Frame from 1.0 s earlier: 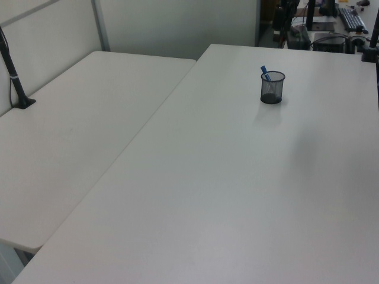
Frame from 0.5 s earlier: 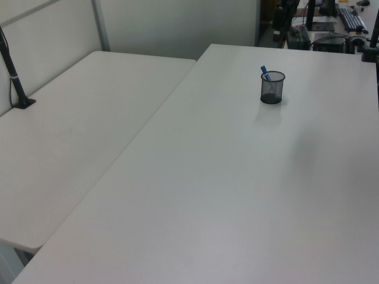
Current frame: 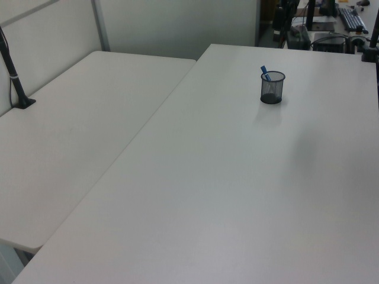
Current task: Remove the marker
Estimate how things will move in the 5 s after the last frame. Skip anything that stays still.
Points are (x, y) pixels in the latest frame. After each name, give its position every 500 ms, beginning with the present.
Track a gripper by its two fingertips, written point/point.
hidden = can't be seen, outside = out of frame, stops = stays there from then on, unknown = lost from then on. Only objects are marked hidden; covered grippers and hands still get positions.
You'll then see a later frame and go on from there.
blue and white marker: (270, 82) (270, 82) (270, 82) (270, 82) (270, 81) (271, 78) (276, 45) (275, 87) (267, 123) (263, 132) (263, 132)
gripper: (286, 30)/(277, 41) (289, 26)/(285, 38) (285, 34)/(280, 46) (270, 54)/(262, 66) (262, 68)/(260, 71) (261, 65)/(259, 67) (267, 27)/(265, 28) (257, 74)/(256, 76) (248, 115)/(248, 118) (243, 126)/(241, 129) (241, 110)/(235, 122)

